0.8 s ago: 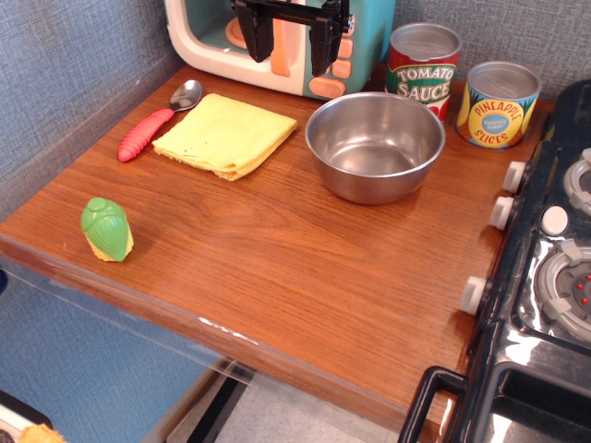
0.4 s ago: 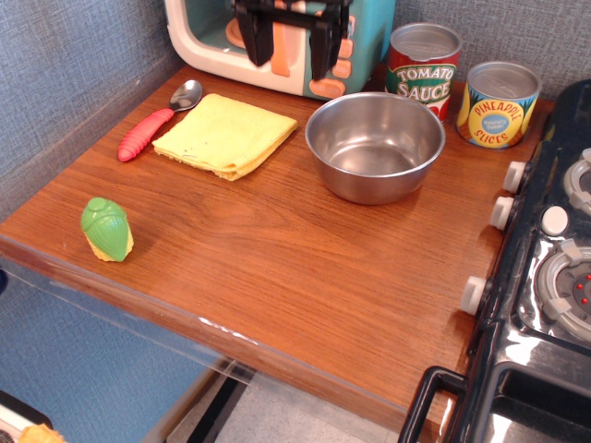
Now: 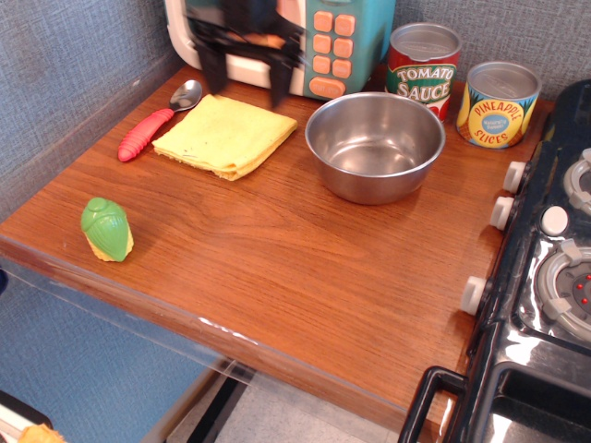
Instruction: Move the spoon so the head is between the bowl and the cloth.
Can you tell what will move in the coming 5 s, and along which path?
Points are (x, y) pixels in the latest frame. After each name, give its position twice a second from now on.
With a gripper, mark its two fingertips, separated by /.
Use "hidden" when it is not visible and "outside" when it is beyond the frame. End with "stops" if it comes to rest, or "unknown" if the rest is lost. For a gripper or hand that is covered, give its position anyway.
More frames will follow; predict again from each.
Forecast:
spoon with red handle: (159, 121) (158, 121) (157, 120) (155, 120) (151, 119) (145, 110) (136, 72) (127, 35) (196, 124) (232, 192) (233, 216)
black robot gripper: (216, 93)/(276, 107) (179, 103)/(237, 116) (143, 112)/(199, 124) (106, 122)/(160, 133) (105, 126)/(152, 136) (111, 121)/(151, 130) (107, 86)/(144, 94) (103, 51)/(136, 58) (168, 139)/(199, 150) (203, 207)/(234, 220) (199, 219)/(235, 233)

